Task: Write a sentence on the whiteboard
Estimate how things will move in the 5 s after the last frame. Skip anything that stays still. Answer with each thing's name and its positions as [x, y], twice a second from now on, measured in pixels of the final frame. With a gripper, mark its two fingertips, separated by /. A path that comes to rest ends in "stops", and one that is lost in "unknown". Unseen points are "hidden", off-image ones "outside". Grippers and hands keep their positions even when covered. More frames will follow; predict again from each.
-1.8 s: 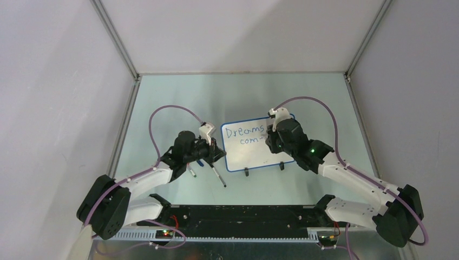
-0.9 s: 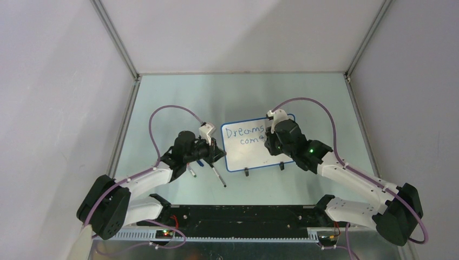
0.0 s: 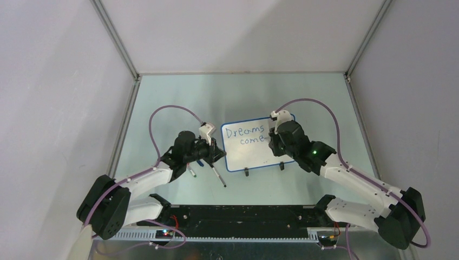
blue-ink marker: [274, 145] [270, 151] [265, 157] stops
robot's right gripper: [271, 144]/[272, 143] [267, 147]/[268, 147] [261, 154]/[263, 154] stops

